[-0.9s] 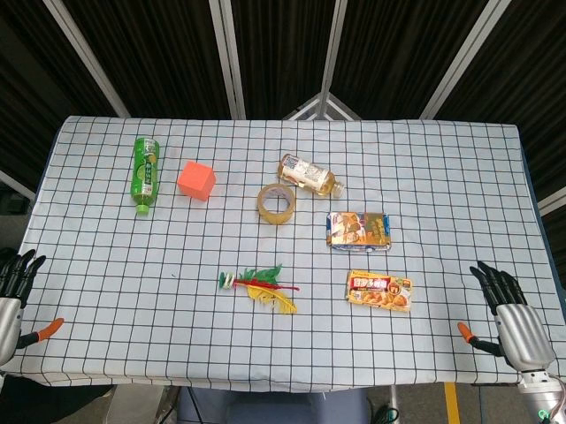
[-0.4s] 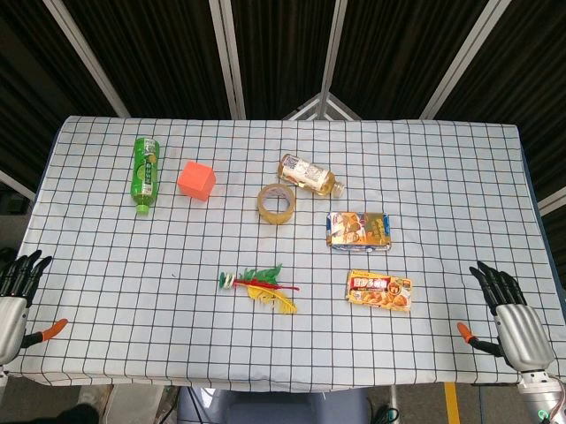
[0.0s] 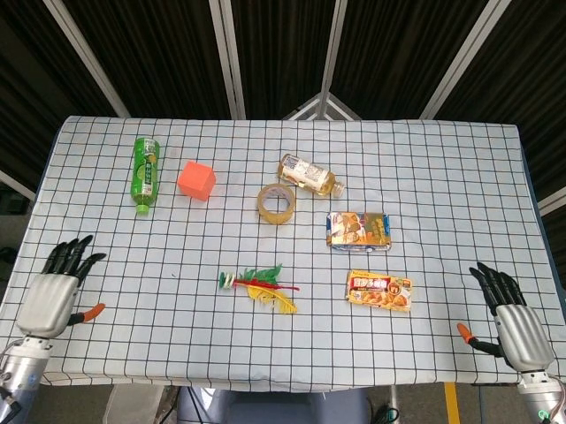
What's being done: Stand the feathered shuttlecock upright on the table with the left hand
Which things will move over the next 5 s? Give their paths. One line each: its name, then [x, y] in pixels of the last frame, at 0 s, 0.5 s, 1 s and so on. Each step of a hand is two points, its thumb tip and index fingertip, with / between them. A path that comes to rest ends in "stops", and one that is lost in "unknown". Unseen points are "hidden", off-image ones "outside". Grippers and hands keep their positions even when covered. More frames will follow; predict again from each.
feathered shuttlecock: [260, 286] [260, 286] [260, 286] [260, 286] [260, 286] [260, 285] [261, 277] [233, 275] [223, 276] [213, 276] [209, 278]
left robot hand: [103, 306]/[105, 255] [198, 284]/[204, 258] [239, 282]/[243, 267] [253, 288]/[256, 274] [252, 286]/[254, 278] [252, 285]/[252, 280] [253, 280]/[253, 275] [224, 274]/[224, 268] [217, 276]/[216, 268] [208, 280]/[210, 270] [179, 295]/[173, 232]

